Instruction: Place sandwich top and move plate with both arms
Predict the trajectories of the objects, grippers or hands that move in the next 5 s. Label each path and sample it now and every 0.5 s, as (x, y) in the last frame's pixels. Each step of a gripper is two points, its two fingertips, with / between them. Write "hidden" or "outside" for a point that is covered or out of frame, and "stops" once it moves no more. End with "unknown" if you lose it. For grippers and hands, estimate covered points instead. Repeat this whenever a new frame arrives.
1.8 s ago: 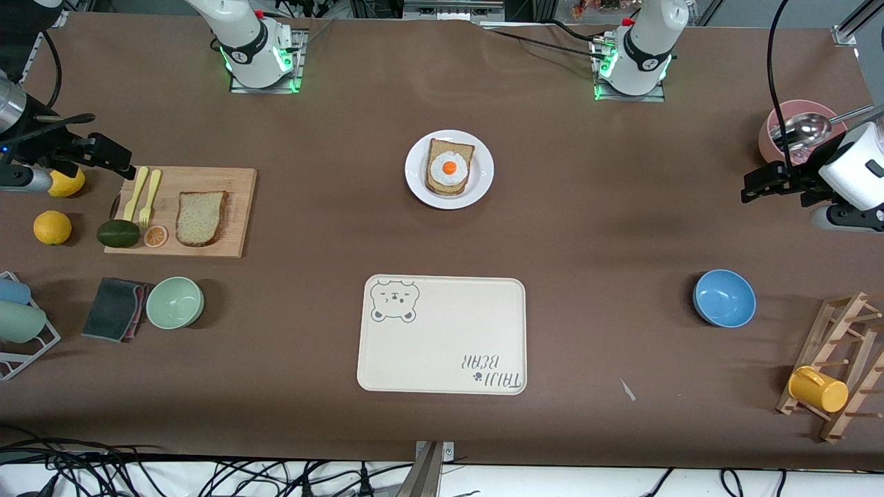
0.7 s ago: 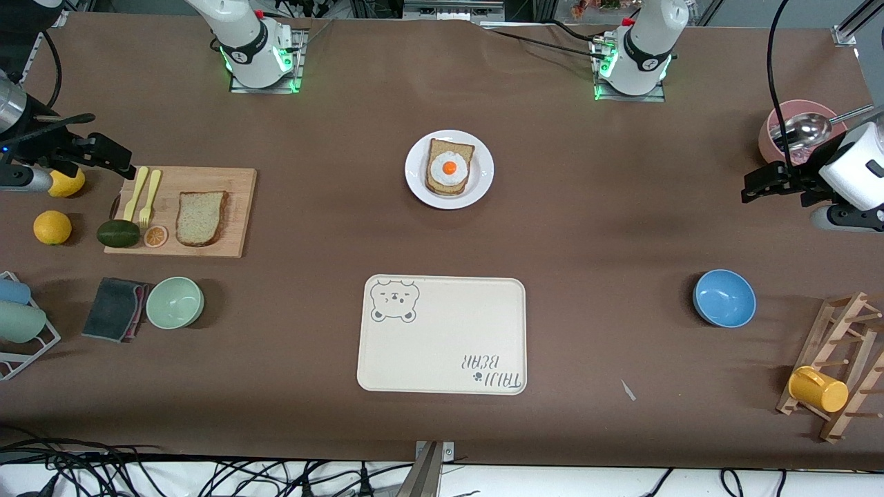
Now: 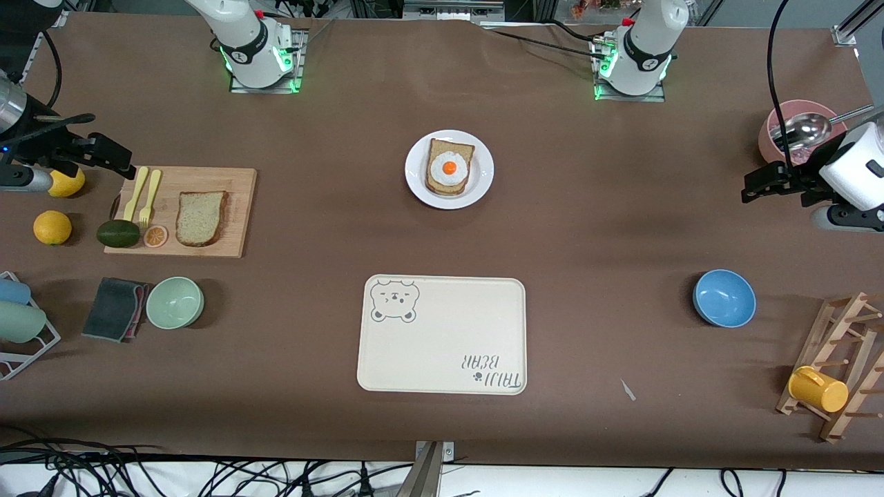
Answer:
plain bread slice: (200, 218) (200, 218) (200, 218) (200, 218) (200, 218) (200, 218) (200, 218) (200, 218) (202, 216) (205, 209) (273, 194)
robot's right gripper: (78, 172)/(131, 174) (78, 172)/(131, 174) (88, 173)/(139, 175) (133, 206)/(178, 208) (165, 225)/(205, 231) (187, 230)/(222, 237) (199, 231)/(221, 235) (208, 233)/(211, 234) (206, 232)/(209, 233) (206, 229)/(209, 229) (261, 218)/(264, 219)

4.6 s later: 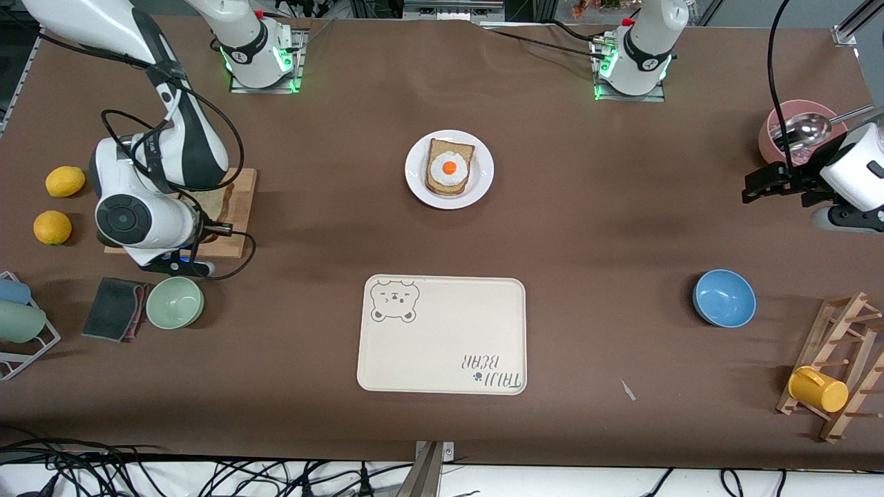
plain bread slice: (206, 208) (284, 191) (362, 174) (424, 163) (441, 162) stops
robot's left gripper: (745, 197)/(801, 201) (751, 197)/(806, 201) (752, 198)/(807, 201) (755, 198)/(810, 200) (754, 198)/(810, 200) (755, 198)/(810, 200) (755, 198)/(810, 201) (726, 208)/(775, 211) (689, 224)/(729, 229) (635, 230)/(661, 237) (569, 228)/(591, 233)
robot's right gripper: (211, 227)/(214, 227) (274, 215)/(278, 216) (371, 181)/(374, 182) (426, 182)/(429, 184) (442, 179)/(445, 180) (448, 178)/(458, 182) (432, 188)/(465, 203) (350, 214)/(390, 222) (226, 241)/(271, 241) (136, 225)/(186, 222) (76, 201)/(129, 200)

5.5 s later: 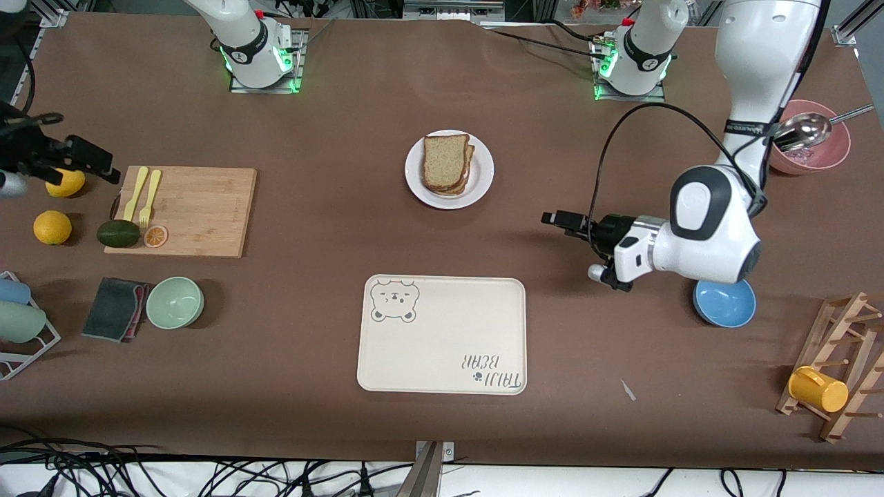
robot's left gripper: (542, 216)/(563, 228) (521, 194)/(540, 205) (517, 196)/(535, 206) (504, 186)/(519, 199) (487, 176)/(504, 192) (494, 167)/(507, 184) (494, 166)/(505, 180) (487, 163)/(496, 177) (483, 163)/(491, 175) (480, 164)/(488, 174) (477, 165)/(483, 173)
robot's right gripper: (63, 179)/(115, 178) (68, 162)/(121, 161) (67, 172)/(120, 171) stops

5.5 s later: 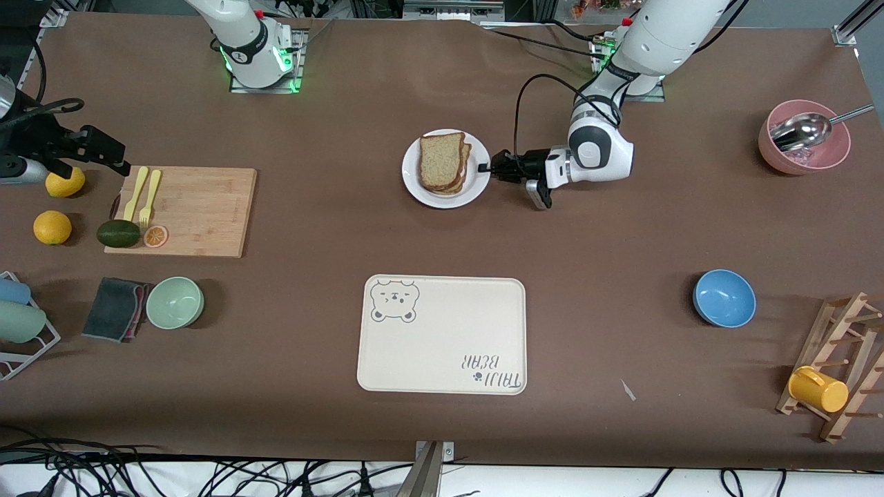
plain bread slice: (441, 160) (442, 169) (443, 178) (445, 209) (447, 247) (449, 285) (448, 314) (445, 320) (443, 325) stops
white round plate: (446, 168) (444, 177) (441, 186) (443, 218) (446, 256) (449, 294) (448, 322) (446, 328) (444, 333) stops
bread slice with fried egg: (445, 166) (444, 174) (442, 183) (444, 215) (446, 253) (449, 291) (446, 318) (444, 324) (443, 329) stops
robot's left gripper: (478, 169)/(479, 171) (478, 174)/(479, 174) (475, 185)/(476, 186) (480, 198)/(481, 199) (481, 230)/(481, 230) (484, 279)/(485, 280) (481, 304)/(482, 304) (475, 312)/(476, 312) stops

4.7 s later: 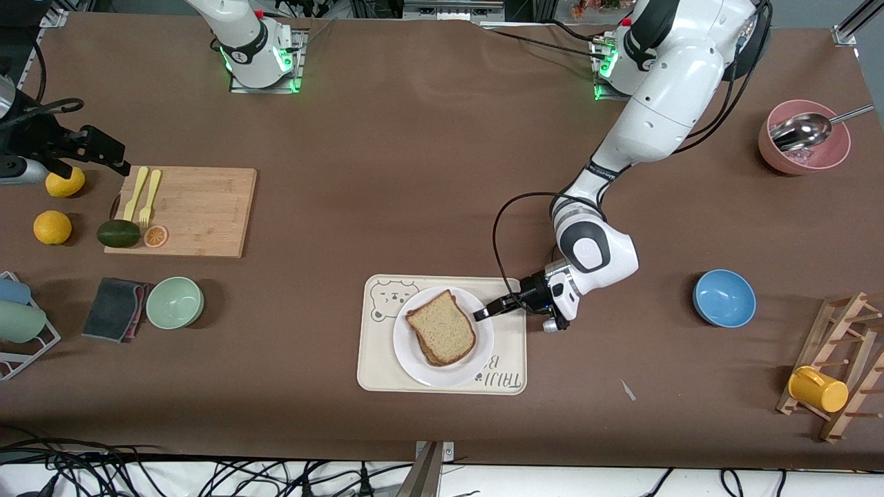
robot's left gripper: (473, 318)/(475, 317) (474, 319)/(479, 318) (477, 321)/(483, 321) (483, 322)/(490, 321) (502, 308)/(510, 309) (558, 284)/(572, 288) (605, 267)/(632, 275) (630, 255)/(666, 263) (709, 222)/(751, 228) (755, 210)/(804, 213) (790, 210)/(845, 215)

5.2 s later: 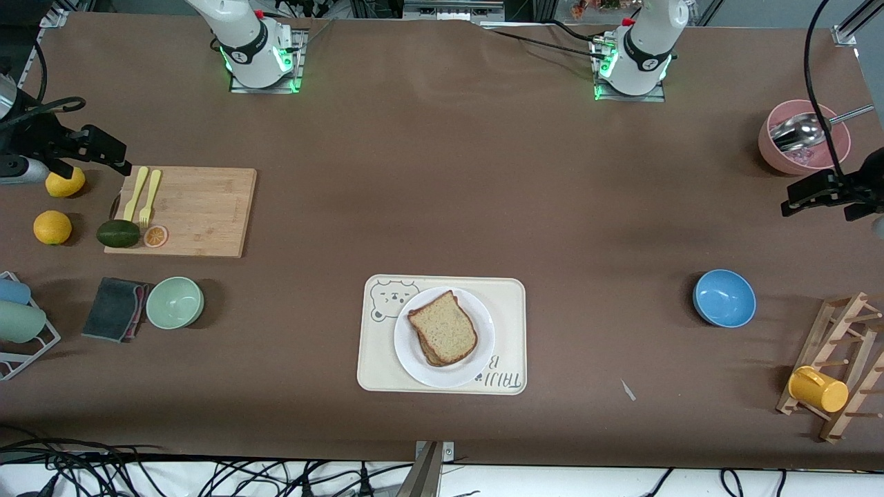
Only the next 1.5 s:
robot's left gripper: (785, 210)/(844, 214) (774, 202)/(836, 207) (759, 210)/(818, 216) (748, 221)/(804, 226)

